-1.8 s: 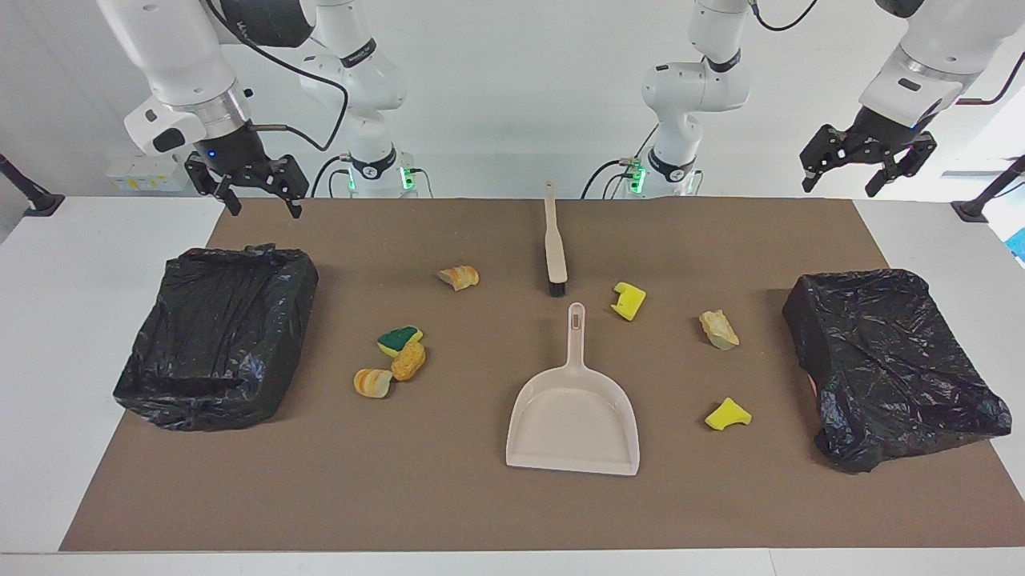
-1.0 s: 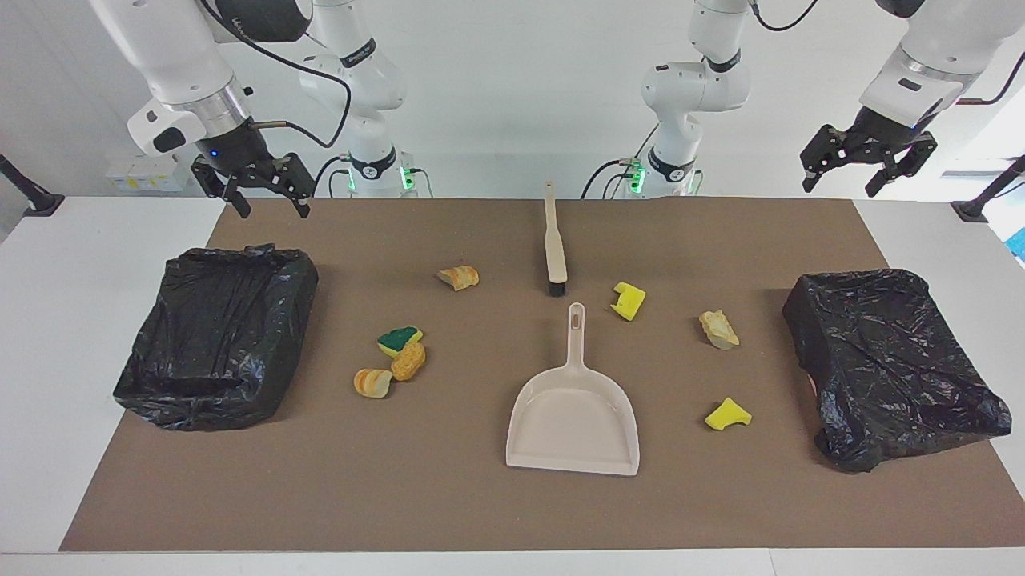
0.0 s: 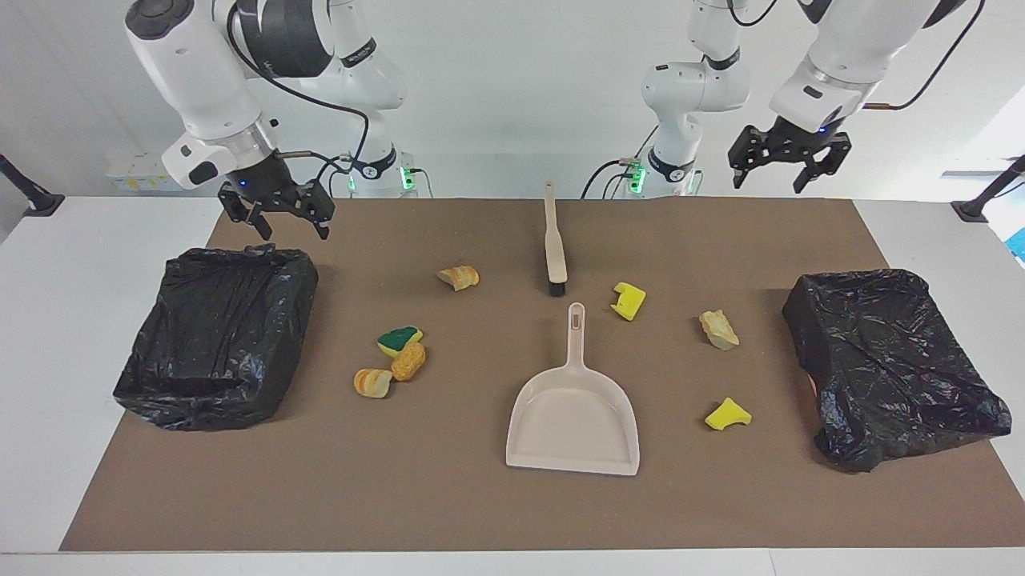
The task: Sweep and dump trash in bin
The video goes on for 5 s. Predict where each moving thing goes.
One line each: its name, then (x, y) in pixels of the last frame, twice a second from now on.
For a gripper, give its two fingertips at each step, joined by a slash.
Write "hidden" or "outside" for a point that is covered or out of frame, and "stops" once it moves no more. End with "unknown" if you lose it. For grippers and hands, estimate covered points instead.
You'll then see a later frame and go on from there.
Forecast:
beige dustpan: (573, 410) (573, 410) (573, 410) (573, 410) (573, 410) (573, 410) (569, 408) (545, 415) (541, 418) (541, 418) (533, 415)
beige hand brush: (554, 245) (554, 245) (554, 245) (554, 245) (554, 245) hidden hidden (637, 251) (714, 283) (727, 306) (707, 312)
pale bread chunk: (719, 330) (719, 330) (719, 330) (719, 330) (719, 330) (719, 330) (719, 330) (719, 330) (719, 330) (717, 330) (690, 325)
robot's left gripper: (732, 184)/(787, 188) (647, 177)/(695, 182) (576, 195)/(619, 197) (541, 210)/(578, 211) (541, 215)/(570, 215) (549, 217)/(560, 217) (566, 206)/(576, 205) (614, 215)/(625, 212) (697, 247)/(709, 244) (724, 275)/(736, 274) (697, 273)/(709, 273)
robot's right gripper: (273, 238)/(326, 238) (303, 268)/(355, 266) (375, 319)/(425, 320) (476, 343)/(523, 345) (531, 342)/(577, 345) (548, 337)/(592, 339) (554, 339)/(571, 340) (543, 346)/(549, 347) (526, 346)/(546, 349) stops

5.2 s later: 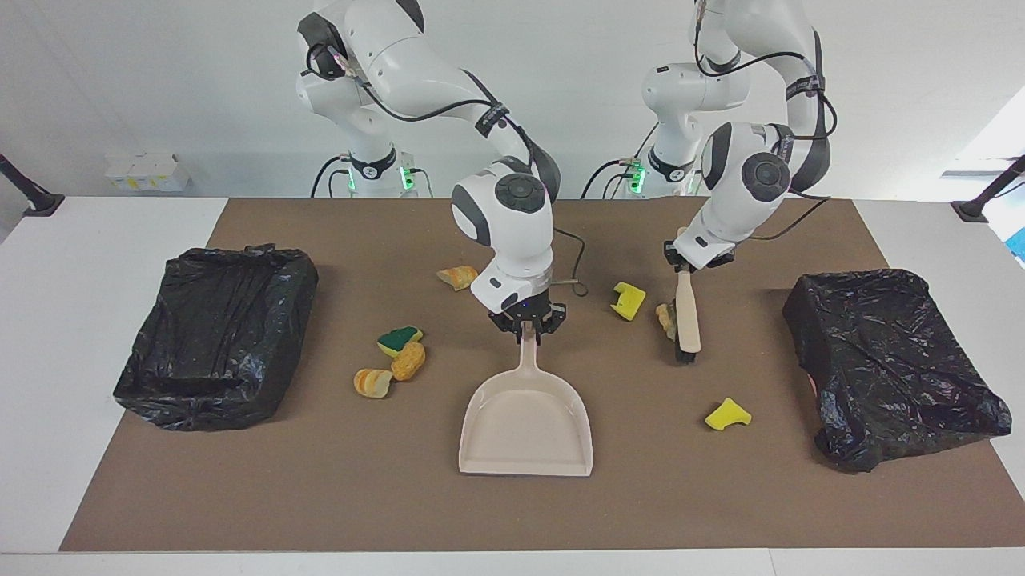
beige dustpan: (525, 413) (513, 389) (523, 345) (513, 321) (519, 315) stops
beige hand brush: (685, 309) (674, 304) (744, 345) (787, 399) (772, 400) (731, 365) (691, 335) (660, 307) (646, 274) (663, 267) (672, 269)
yellow sponge piece: (628, 299) (625, 296) (625, 296) (625, 296) (625, 296) (625, 296) (622, 295) (615, 281) (613, 269) stops
pale bread chunk: (668, 322) (649, 320) (650, 320) (650, 320) (650, 320) (650, 320) (647, 316) (634, 299) (622, 294) (628, 298) (629, 299)
yellow sponge piece with green backing: (727, 414) (727, 414) (727, 414) (727, 414) (723, 410) (697, 383) (662, 352) (630, 327) (615, 311) (642, 315) (663, 317)
robot's left gripper: (675, 269)/(687, 269) (673, 260)/(686, 263) (748, 297)/(762, 301) (788, 352)/(803, 356) (774, 355)/(788, 359) (744, 322)/(757, 328) (706, 291)/(716, 297) (674, 268)/(685, 273) (659, 226)/(671, 230) (656, 220)/(667, 219) (654, 230)/(665, 227)
robot's right gripper: (518, 341)/(534, 341) (470, 316)/(486, 310) (462, 306)/(470, 294) (449, 317)/(450, 303) (454, 309)/(455, 295) stops

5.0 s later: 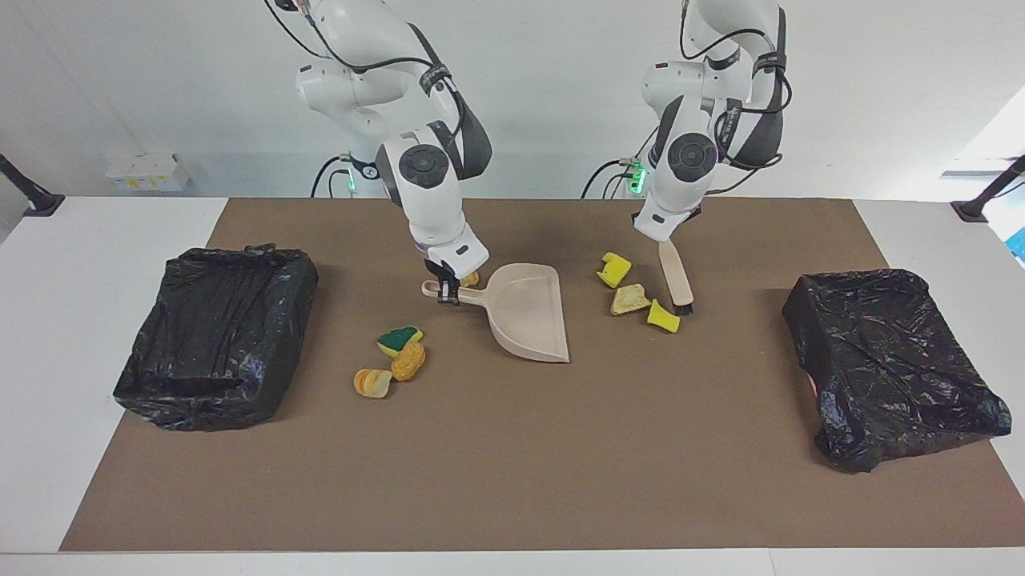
beige hand brush: (673, 269) (651, 275) (606, 275) (563, 269) (593, 243) (617, 234) (610, 239) (585, 262) (558, 276) (571, 281) (611, 298)
yellow sponge piece: (613, 269) (613, 269) (581, 266) (580, 264) (580, 257) (582, 254) (583, 253) (563, 275) (502, 295) stops
pale bread chunk: (629, 299) (629, 299) (584, 295) (566, 293) (580, 286) (583, 282) (583, 282) (574, 295) (528, 305) (532, 314) (533, 315)
yellow sponge piece with green backing: (663, 317) (659, 320) (609, 321) (580, 323) (580, 321) (580, 320) (580, 320) (580, 320) (569, 334) stops
robot's left gripper: (654, 229)/(665, 227) (632, 240)/(643, 237) (588, 240)/(598, 238) (550, 232)/(561, 233) (577, 200)/(588, 200) (602, 197)/(612, 194) (584, 213)/(593, 208) (558, 237)/(566, 234) (537, 241)/(547, 240) (548, 236)/(559, 236) (622, 266)/(633, 269)

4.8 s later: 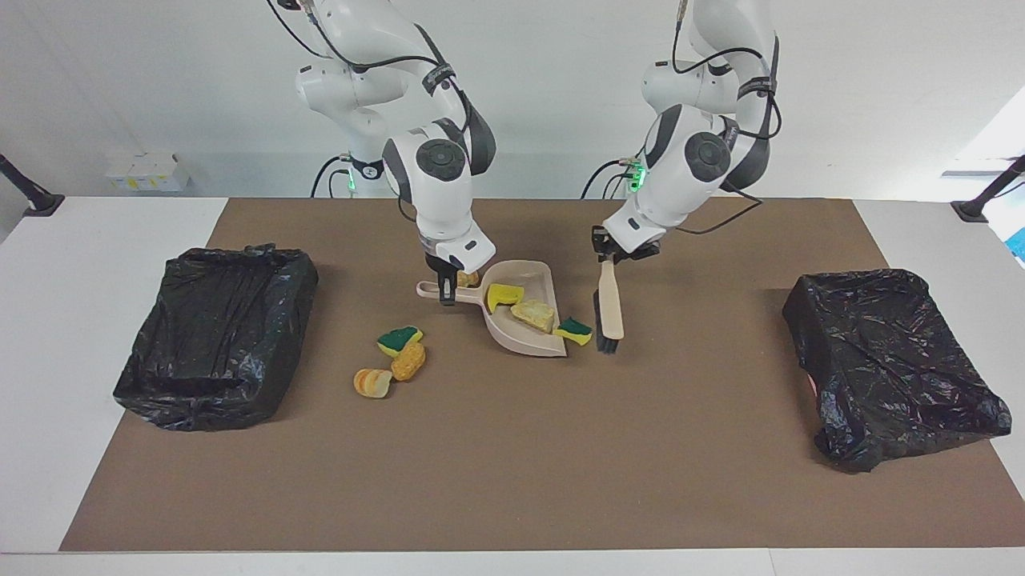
beige dustpan: (514, 306) (514, 306) (514, 306) (513, 304) (508, 302) (503, 305) (510, 311) (517, 311) (483, 309) (395, 314) (275, 302)
beige hand brush: (609, 298) (614, 297) (589, 284) (574, 271) (582, 265) (567, 264) (532, 222) (545, 209) (543, 205) (540, 209) (537, 215)
yellow sponge piece: (505, 294) (505, 294) (505, 293) (505, 290) (501, 287) (495, 290) (506, 292) (515, 293) (480, 290) (397, 292) (280, 280)
pale bread chunk: (533, 315) (533, 315) (522, 315) (513, 314) (508, 311) (503, 315) (511, 320) (518, 320) (483, 318) (393, 325) (267, 312)
yellow sponge piece with green backing: (573, 331) (573, 331) (554, 328) (544, 323) (555, 316) (540, 316) (541, 304) (549, 302) (515, 299) (431, 305) (311, 296)
robot's left gripper: (599, 259)/(610, 261) (614, 260)/(625, 263) (578, 240)/(588, 244) (574, 236)/(585, 238) (578, 225)/(589, 226) (564, 229)/(575, 231) (537, 185)/(547, 188) (541, 174)/(552, 174) (532, 174)/(542, 174) (527, 179)/(537, 178) (524, 186)/(534, 185)
robot's right gripper: (449, 304)/(449, 291) (449, 304)/(449, 291) (449, 304)/(449, 291) (448, 304)/(448, 291) (445, 299)/(445, 286) (437, 301)/(438, 288) (446, 303)/(447, 289) (453, 301)/(456, 288) (411, 304)/(413, 290) (320, 306)/(325, 290) (184, 284)/(192, 269)

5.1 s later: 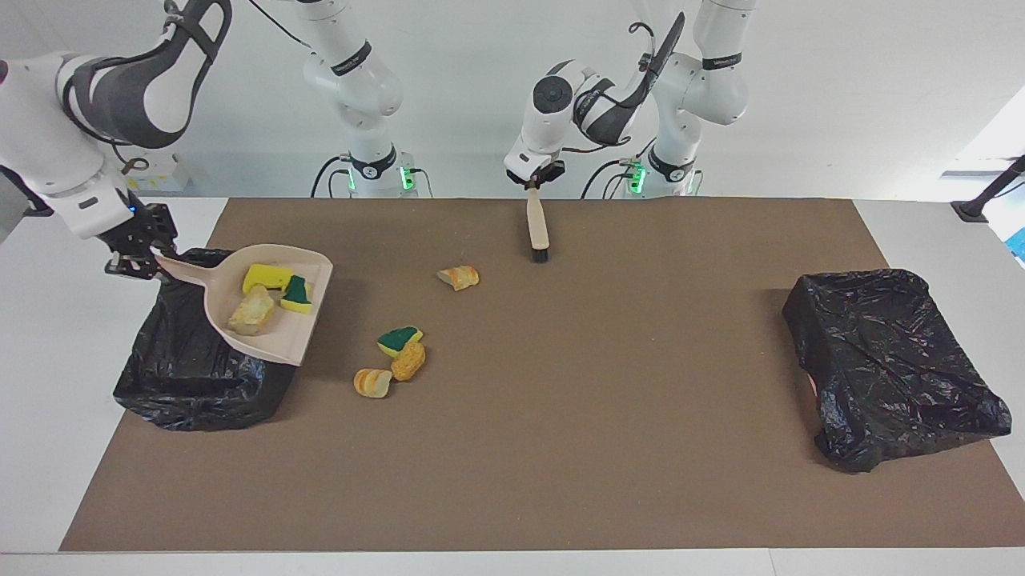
beige dustpan: (261, 301) (194, 283) (159, 282) (144, 285) (165, 288) (261, 305) (374, 323) (478, 356) (521, 375) (530, 386) (527, 387)
yellow sponge piece: (266, 278) (202, 261) (197, 274) (203, 290) (207, 290) hidden (261, 298) stops
pale bread chunk: (251, 310) (188, 294) (216, 314) (243, 326) (243, 326) hidden (243, 326) stops
yellow sponge piece with green backing: (296, 294) (229, 282) (228, 300) (211, 317) (211, 318) hidden (219, 314) stops
robot's left gripper: (524, 187)/(534, 186) (515, 200)/(539, 200) (532, 242)/(572, 243) (596, 308)/(643, 304) (723, 288)/(778, 282) (804, 218)/(861, 218) (802, 179)/(857, 178) (809, 176)/(864, 176) stops
robot's right gripper: (171, 280)/(180, 265) (98, 249)/(109, 235) (72, 229)/(88, 215) (53, 218)/(70, 205) (71, 220)/(87, 206) (167, 249)/(182, 235) (304, 254)/(320, 242) (430, 279)/(447, 272) (520, 300)/(537, 298) (527, 319)/(543, 320) (504, 302)/(549, 305)

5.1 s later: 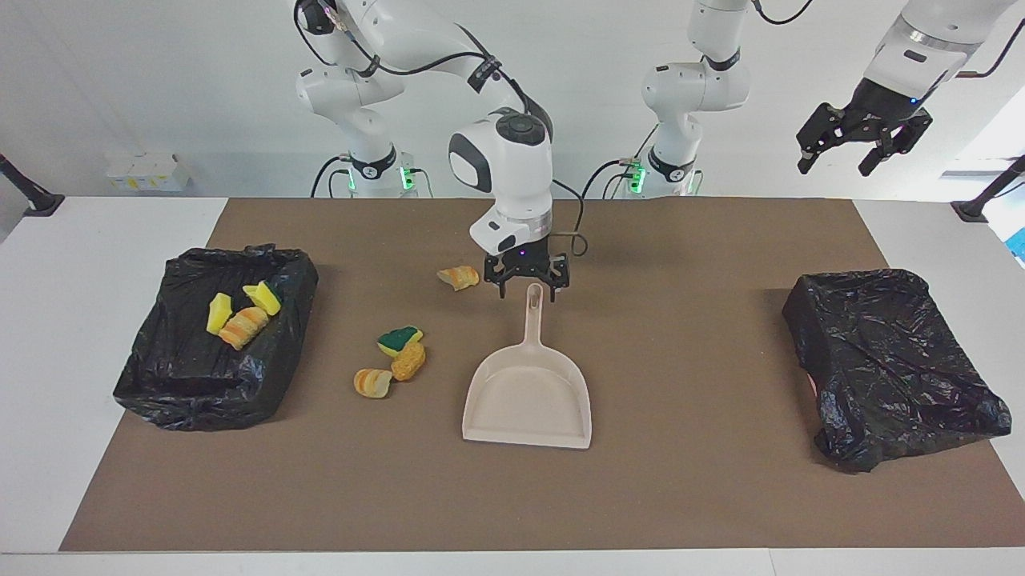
beige hand brush: (530, 216) (530, 216) (530, 216) (530, 216) (530, 216) (530, 216) (518, 217) (492, 224) (453, 246) (421, 279) (396, 291)
small croissant piece: (458, 277) (458, 277) (458, 277) (458, 277) (458, 277) (458, 277) (458, 277) (458, 277) (460, 277) (451, 277) (431, 301)
green and yellow sponge piece: (399, 339) (399, 339) (399, 339) (399, 339) (399, 339) (399, 339) (399, 339) (399, 339) (399, 339) (399, 339) (378, 350)
robot's left gripper: (806, 169)/(862, 171) (804, 169)/(861, 171) (801, 169)/(858, 171) (791, 183)/(850, 187) (678, 239)/(734, 243) (584, 273)/(634, 280) (527, 292)/(573, 299) (513, 314)/(556, 318) (510, 323)/(553, 326) (523, 326)/(543, 327) (536, 320)/(551, 322)
robot's right gripper: (505, 297)/(550, 300) (530, 232)/(573, 233) (526, 190)/(565, 193) (512, 176)/(549, 179) (509, 180)/(544, 182) (513, 185)/(538, 187) (519, 187)/(529, 188) (489, 190)/(499, 192) (456, 211)/(467, 213) (420, 245)/(431, 246) (395, 254)/(407, 256)

